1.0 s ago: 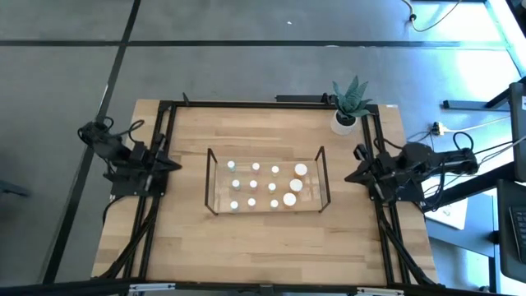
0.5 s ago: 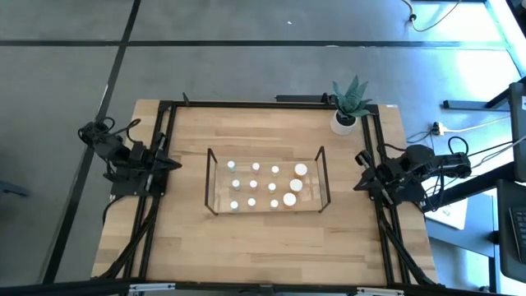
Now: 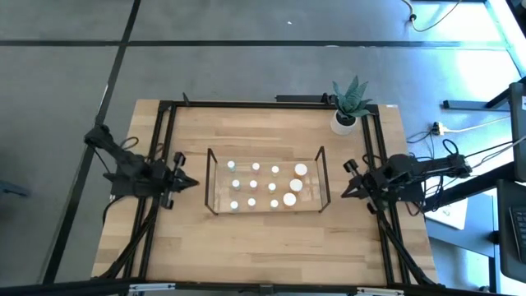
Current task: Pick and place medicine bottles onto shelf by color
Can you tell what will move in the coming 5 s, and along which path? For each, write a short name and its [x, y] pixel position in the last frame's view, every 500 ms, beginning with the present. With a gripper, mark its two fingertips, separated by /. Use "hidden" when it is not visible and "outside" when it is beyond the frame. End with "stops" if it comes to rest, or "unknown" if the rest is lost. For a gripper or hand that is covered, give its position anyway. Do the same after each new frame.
robot's right gripper: [342, 197]/[341, 197] [338, 193]/[337, 193] [333, 188]/[333, 188] stops

